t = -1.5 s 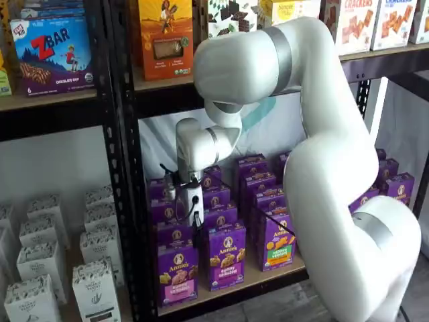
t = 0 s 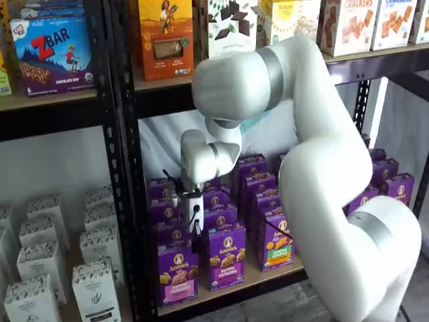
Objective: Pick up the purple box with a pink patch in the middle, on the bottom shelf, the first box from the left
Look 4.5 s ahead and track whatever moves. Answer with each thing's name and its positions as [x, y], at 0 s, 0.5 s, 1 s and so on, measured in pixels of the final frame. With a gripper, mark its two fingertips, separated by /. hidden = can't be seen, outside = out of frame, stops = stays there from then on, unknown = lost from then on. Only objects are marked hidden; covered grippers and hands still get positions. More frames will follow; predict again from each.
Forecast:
robot gripper: [196, 253]/[193, 235] [195, 258]/[192, 240] [193, 263]/[191, 245] [192, 268]/[190, 250] [192, 268]/[190, 250] [190, 268]/[188, 251] [190, 267]/[188, 253] [190, 266]/[188, 256] [192, 264]/[191, 256] [194, 263]/[193, 255]

